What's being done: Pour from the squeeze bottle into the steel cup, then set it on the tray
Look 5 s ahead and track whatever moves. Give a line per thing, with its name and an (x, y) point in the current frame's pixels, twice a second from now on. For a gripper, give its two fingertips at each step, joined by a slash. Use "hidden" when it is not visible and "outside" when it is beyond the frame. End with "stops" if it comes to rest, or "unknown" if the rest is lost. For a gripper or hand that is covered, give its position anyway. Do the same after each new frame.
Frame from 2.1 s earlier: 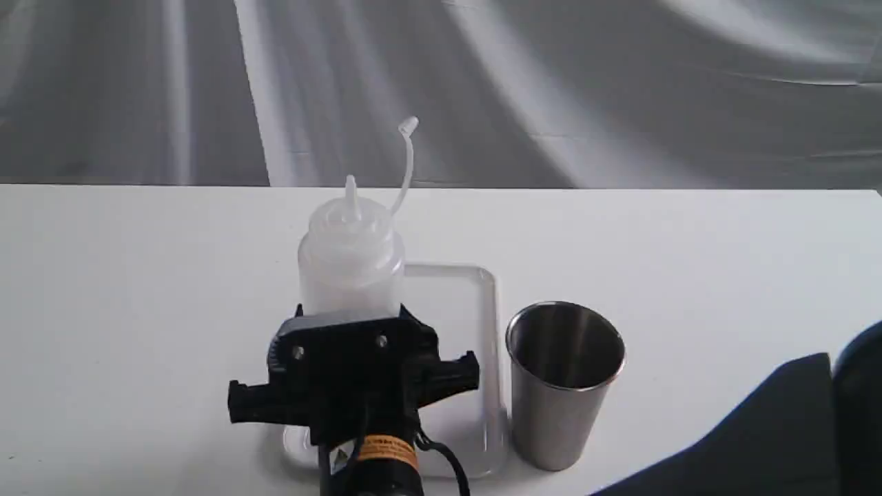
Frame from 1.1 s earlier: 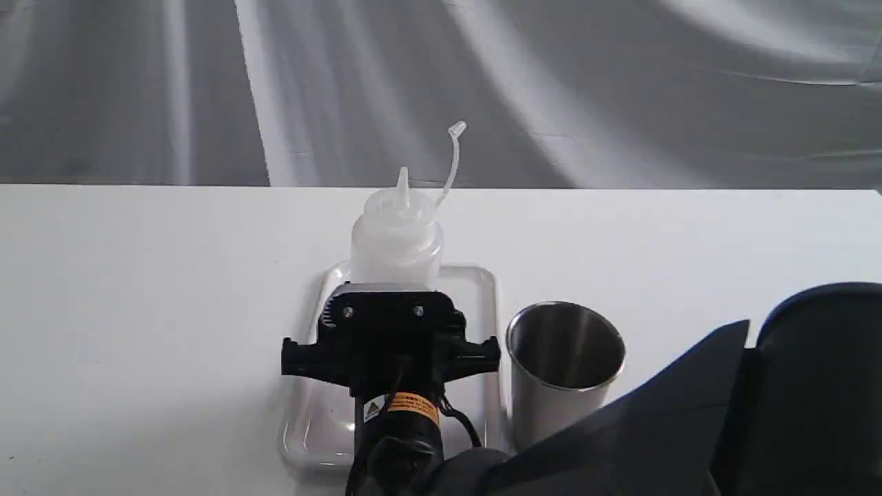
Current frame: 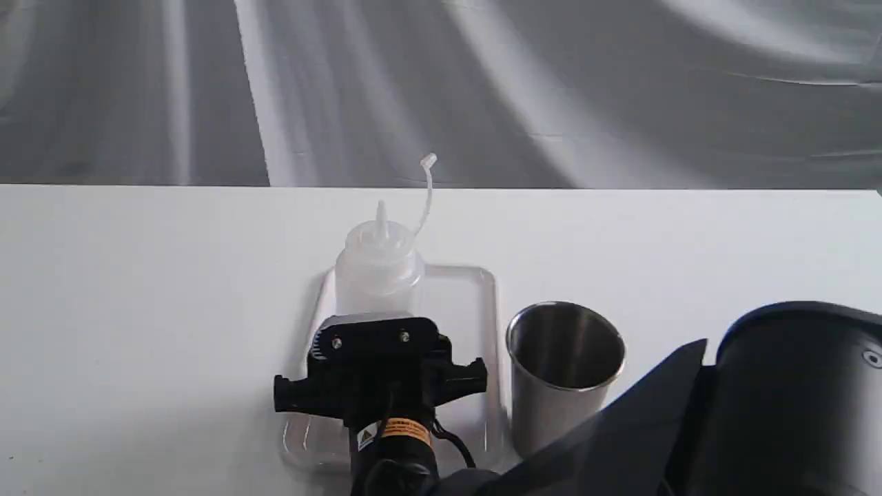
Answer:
robot's right gripper: (340, 326)/(412, 319) (342, 332)/(413, 325) (342, 332)/(413, 325) (335, 330)/(407, 324) (335, 330)/(407, 324) (335, 330)/(407, 324) (335, 331)/(407, 323) (342, 331)/(413, 325) (345, 330)/(420, 325) (332, 324)/(433, 318) (328, 324)/(437, 317)

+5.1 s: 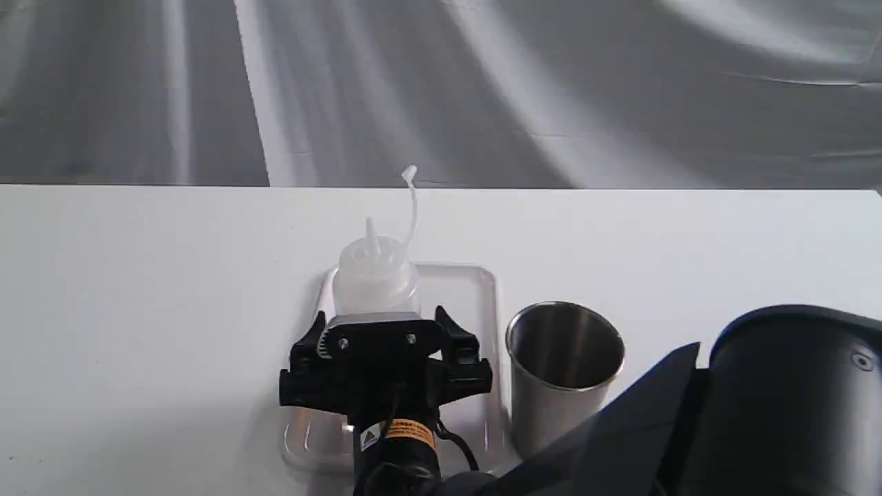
robot's right gripper: (328, 322)/(438, 315) (320, 305)/(434, 299) (309, 274)/(427, 267) (308, 223)/(434, 217) (310, 131)/(452, 129) outside outside outside (636, 38)/(636, 38) (689, 175)/(689, 175) (812, 299)/(812, 299)

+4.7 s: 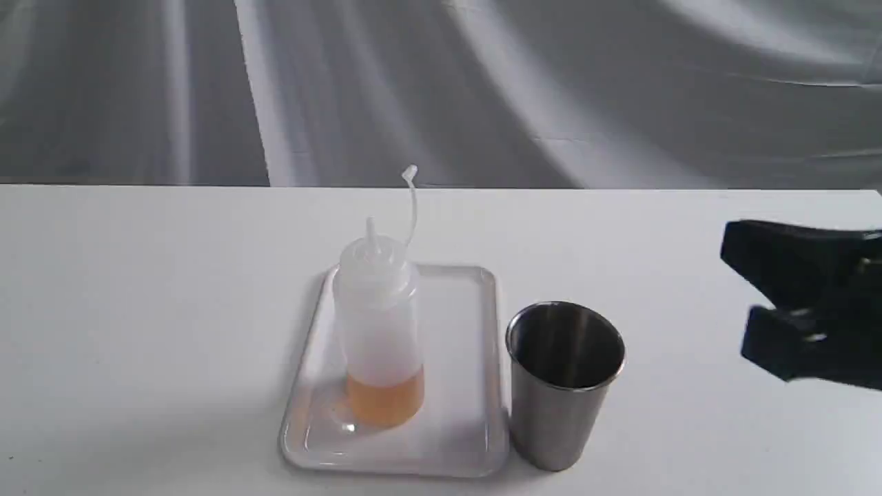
robot's right gripper: (731, 239)/(731, 239) (877, 325)/(877, 325) (859, 409)/(859, 409) outside outside outside outside stops

